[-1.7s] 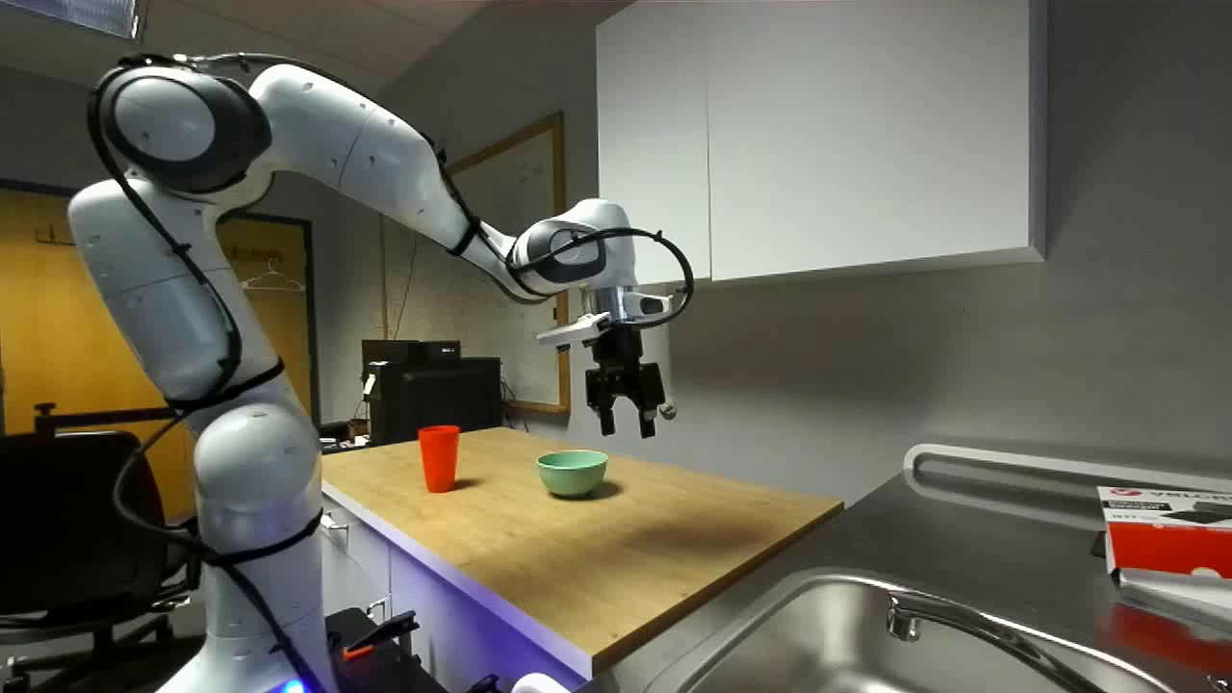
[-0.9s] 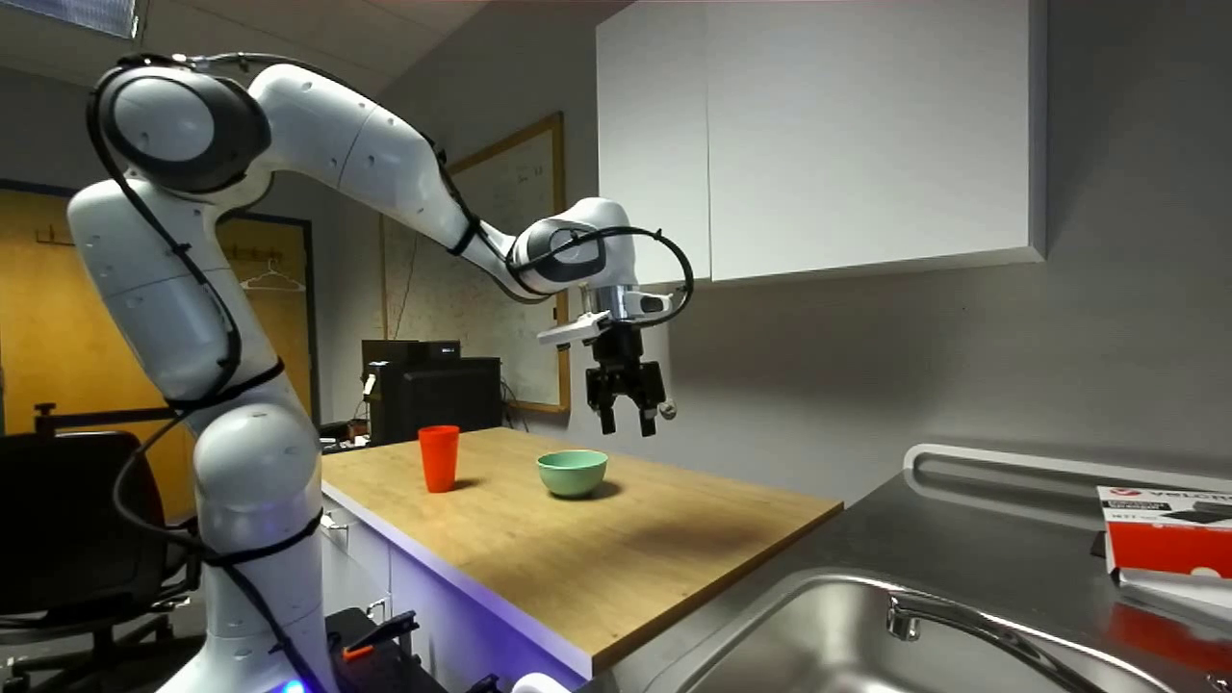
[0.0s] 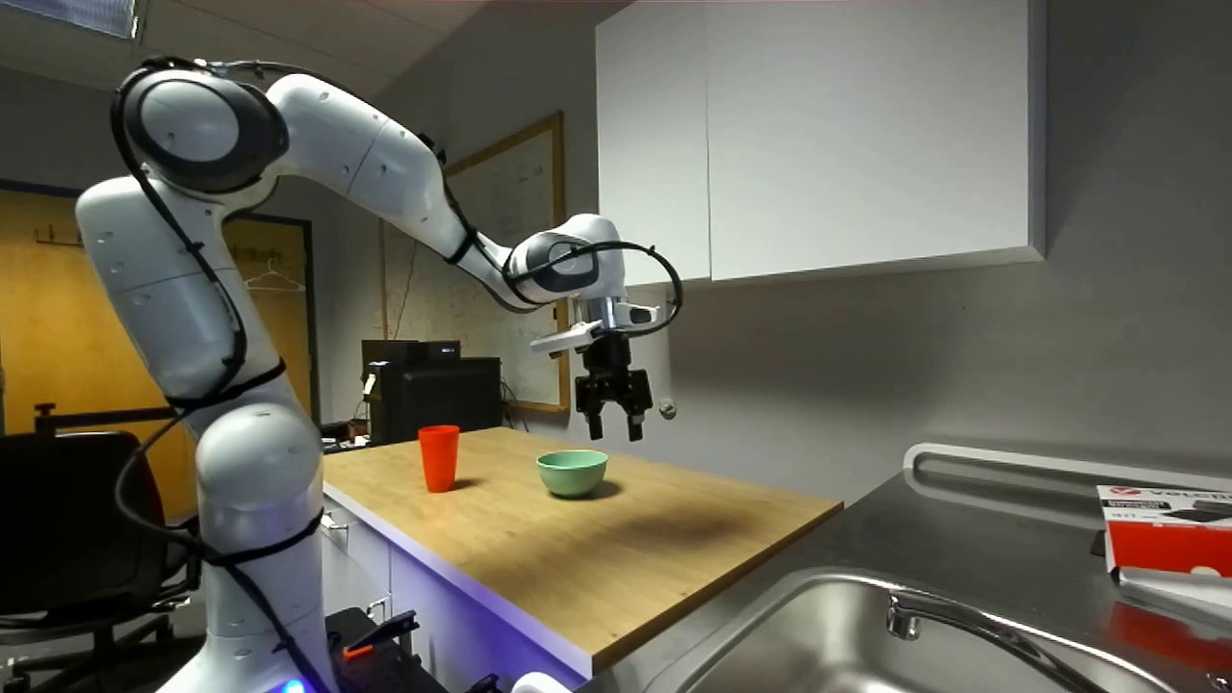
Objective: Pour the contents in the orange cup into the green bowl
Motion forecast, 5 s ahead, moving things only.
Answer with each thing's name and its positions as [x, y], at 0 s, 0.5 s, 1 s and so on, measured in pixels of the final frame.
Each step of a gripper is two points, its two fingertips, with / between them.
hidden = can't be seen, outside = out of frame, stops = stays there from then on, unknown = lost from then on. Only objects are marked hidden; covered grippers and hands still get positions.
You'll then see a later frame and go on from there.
orange cup: [439, 458] [439, 458] [439, 458] [439, 458] [439, 458] [439, 458] [439, 458] [440, 459] [445, 459] [464, 453] [490, 431]
gripper: [638, 438]/[600, 438] [597, 434]/[560, 440] [559, 399]/[524, 414] [518, 384]/[483, 399] [480, 391]/[444, 400] [449, 410]/[410, 416] [442, 428]/[402, 431] [445, 442]/[410, 443] [442, 446]/[429, 446] [447, 440]/[445, 441] [474, 422]/[472, 423]

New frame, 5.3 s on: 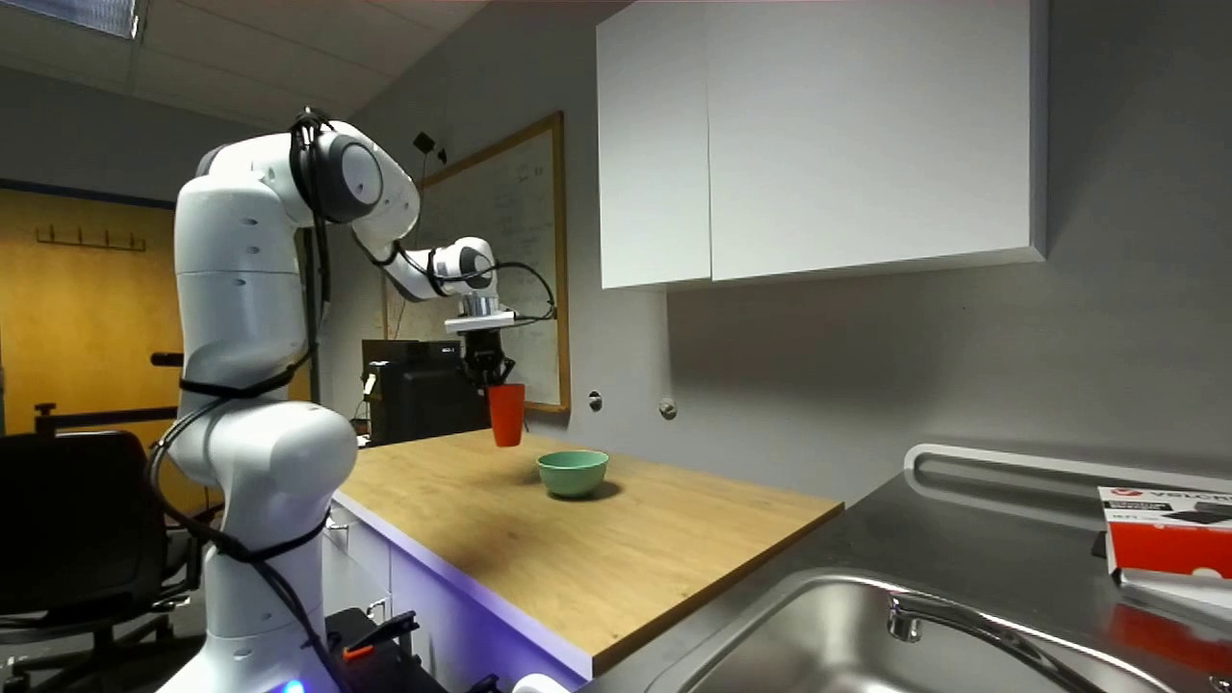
orange cup: [506, 414] [545, 387] [565, 381] [564, 390] [565, 406] [558, 418] stops
gripper: [491, 404]/[489, 404] [530, 372]/[528, 372] [556, 372]/[554, 372] [551, 376]/[549, 376] [554, 395]/[552, 395] [550, 404]/[548, 403] [555, 407]/[553, 406] [561, 408]/[560, 407] [566, 406]/[566, 404] stops

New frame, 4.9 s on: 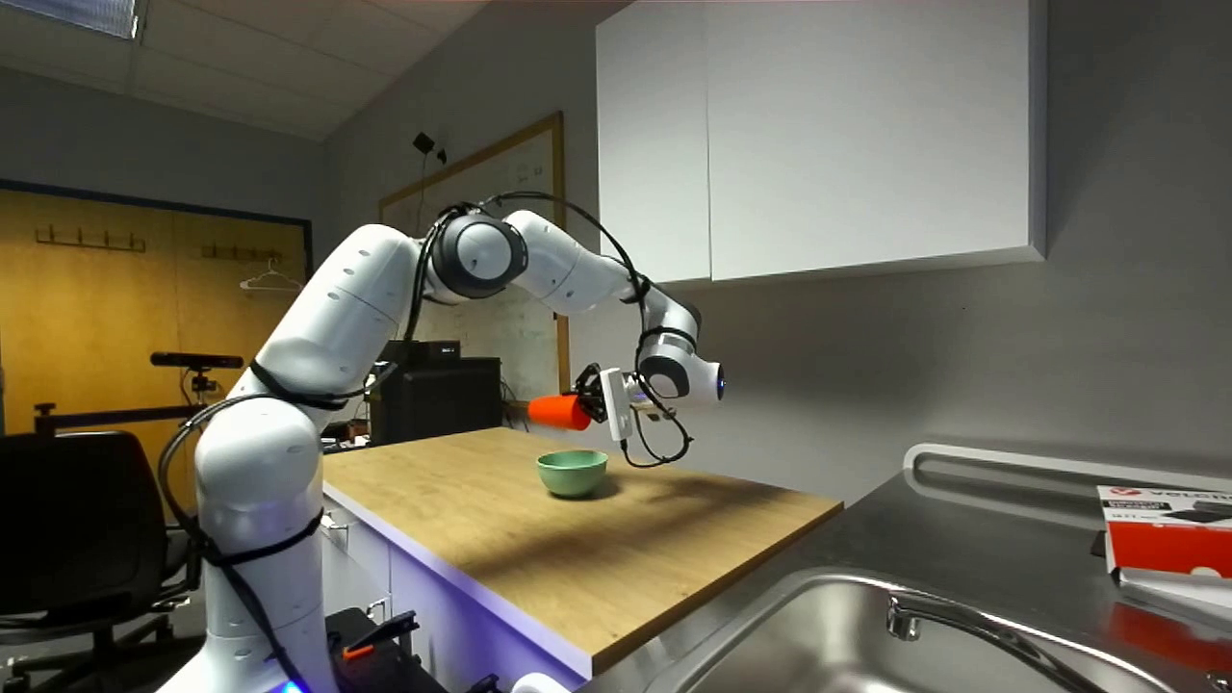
orange cup: [560, 412] [548, 421] [541, 420] [537, 420] [532, 420] [522, 408] [514, 397] [519, 395] [533, 387] [549, 372] [554, 366]
gripper: [562, 397]/[562, 395] [555, 407]/[555, 405] [549, 404]/[549, 402] [544, 406]/[545, 404] [543, 408]/[543, 406] [532, 392]/[532, 390] [525, 381]/[526, 380] [530, 383]/[530, 381] [546, 377]/[546, 375] [562, 359]/[563, 357] [568, 356]/[568, 355]

